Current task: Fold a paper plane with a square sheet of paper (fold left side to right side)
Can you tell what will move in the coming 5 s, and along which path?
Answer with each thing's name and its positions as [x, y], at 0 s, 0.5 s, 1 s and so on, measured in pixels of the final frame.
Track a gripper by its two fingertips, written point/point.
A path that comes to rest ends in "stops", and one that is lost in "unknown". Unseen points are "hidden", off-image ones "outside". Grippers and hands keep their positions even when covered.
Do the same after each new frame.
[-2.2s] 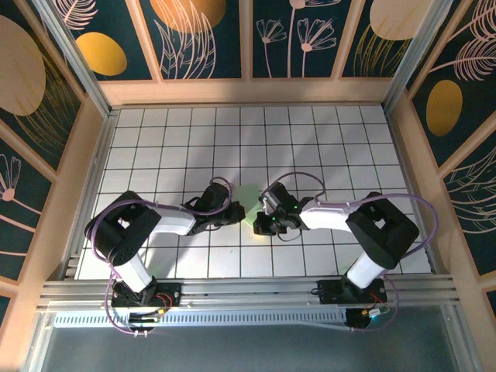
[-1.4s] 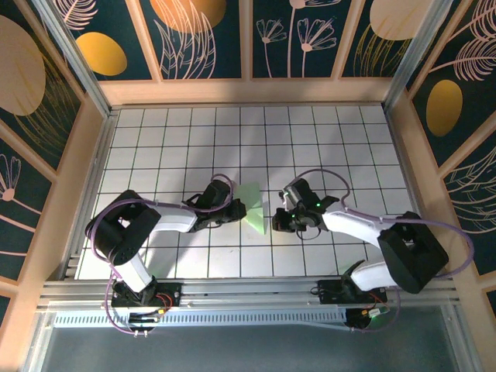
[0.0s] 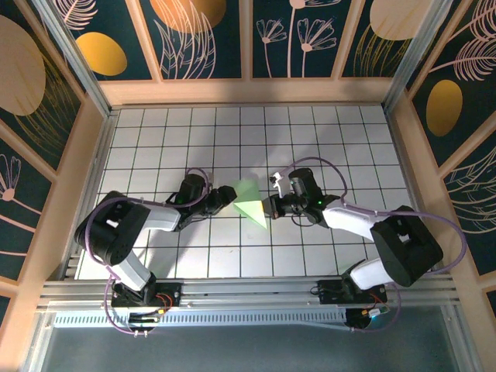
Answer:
green folded paper: [250, 202] [251, 202] [251, 202] [250, 203] [250, 203] [250, 203] [247, 206] [245, 209] [242, 211] stops
robot's left gripper: [228, 201]/[236, 195] [236, 195]/[239, 193] [237, 191]/[237, 191] [237, 192]/[237, 192] [238, 191]/[238, 191] [238, 191]/[238, 191] [226, 188]/[233, 182] [205, 193]/[214, 186] [213, 205]/[220, 200] [224, 214]/[231, 209] [233, 214]/[240, 209]
robot's right gripper: [261, 205]/[261, 205] [264, 206]/[264, 206] [266, 195]/[277, 193] [251, 219]/[264, 212] [251, 219]/[262, 213] [254, 217]/[260, 213] [257, 216]/[257, 216] [256, 220]/[256, 220] [252, 224]/[253, 224] stops

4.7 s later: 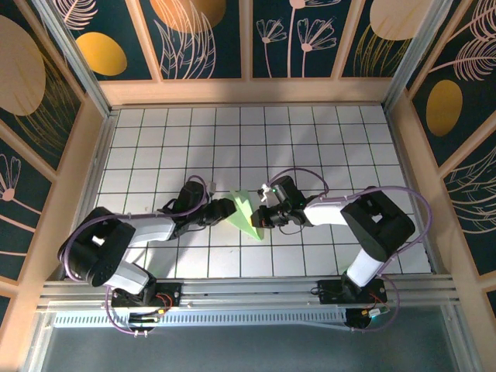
robot's left gripper: [229, 213]/[236, 209] [235, 212]/[243, 208] [237, 211]/[245, 206] [239, 208]/[247, 204] [239, 209]/[247, 205] [239, 209]/[247, 205] [239, 209]/[247, 205] [239, 209]/[247, 205] [239, 209]/[247, 205] [239, 208]/[248, 204] [239, 201]/[245, 198]
robot's right gripper: [251, 223]/[251, 223] [251, 224]/[251, 224] [251, 225]/[251, 225] [250, 225]/[251, 225] [254, 213]/[260, 214] [249, 216]/[254, 217] [250, 215]/[252, 215] [254, 216]/[254, 216] stops

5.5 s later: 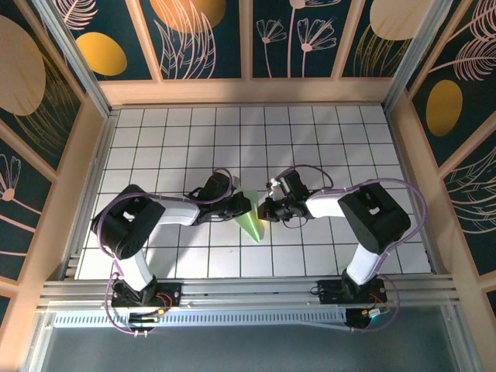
robot's right gripper: [257, 217]/[257, 217] [257, 217]/[257, 217] [257, 217]/[257, 217] [255, 215]/[257, 215] [257, 215]/[257, 215] [253, 235]/[253, 235] [253, 237]/[253, 237] [254, 237]/[254, 237] [254, 238]/[254, 238] [255, 239]/[255, 239] [258, 242]/[258, 242]

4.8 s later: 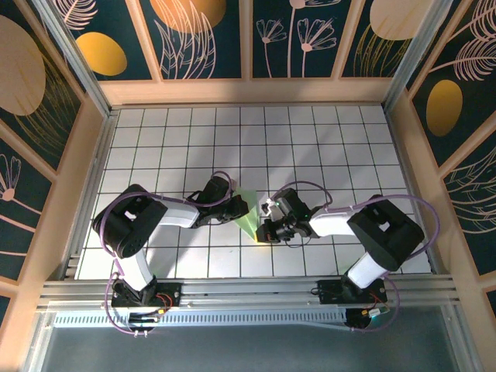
robot's left gripper: [247, 210]/[247, 210] [247, 210]/[247, 210] [247, 210]/[247, 210] [247, 210]/[247, 210] [247, 210]/[247, 210] [239, 199]/[239, 199] [236, 185]/[236, 185] [225, 178]/[225, 178] [251, 198]/[251, 198] stops
robot's right gripper: [256, 240]/[256, 240] [261, 242]/[261, 242] [253, 230]/[253, 230] [255, 231]/[255, 231] [256, 232]/[256, 232] [254, 230]/[254, 230] [253, 229]/[253, 229] [255, 228]/[255, 228] [259, 227]/[259, 227] [259, 227]/[259, 227] [261, 221]/[261, 221]

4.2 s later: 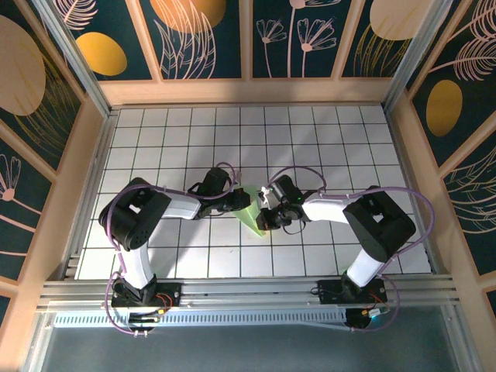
robot's right gripper: [259, 227]/[259, 227] [261, 226]/[261, 226] [257, 217]/[257, 217] [251, 216]/[251, 216] [252, 218]/[252, 218] [252, 220]/[252, 220] [256, 226]/[256, 226] [258, 230]/[258, 230] [260, 233]/[260, 233] [261, 233]/[261, 234] [257, 224]/[257, 224]

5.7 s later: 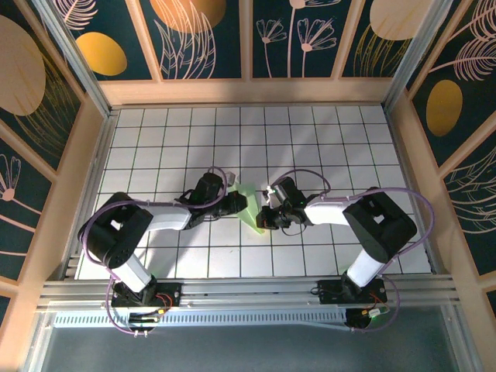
green folded paper: [247, 205] [248, 204] [248, 204] [248, 201] [247, 201] [246, 202] [246, 202] [246, 202] [246, 202] [249, 196] [253, 184]
robot's left gripper: [247, 202]/[247, 202] [254, 214]/[254, 214] [254, 212]/[254, 212] [248, 202]/[248, 202] [238, 189]/[240, 188] [215, 182]/[224, 180] [194, 199]/[208, 193] [191, 205]/[205, 198] [191, 206]/[205, 199] [191, 206]/[206, 199] [206, 193]/[217, 189]
robot's right gripper: [257, 225]/[257, 225] [257, 225]/[257, 225] [256, 225]/[256, 225] [255, 223]/[255, 223] [255, 222]/[255, 222] [254, 205]/[264, 205] [271, 191]/[289, 195] [261, 196]/[274, 199] [254, 199]/[261, 200] [251, 193]/[252, 193] [255, 175]/[255, 175]

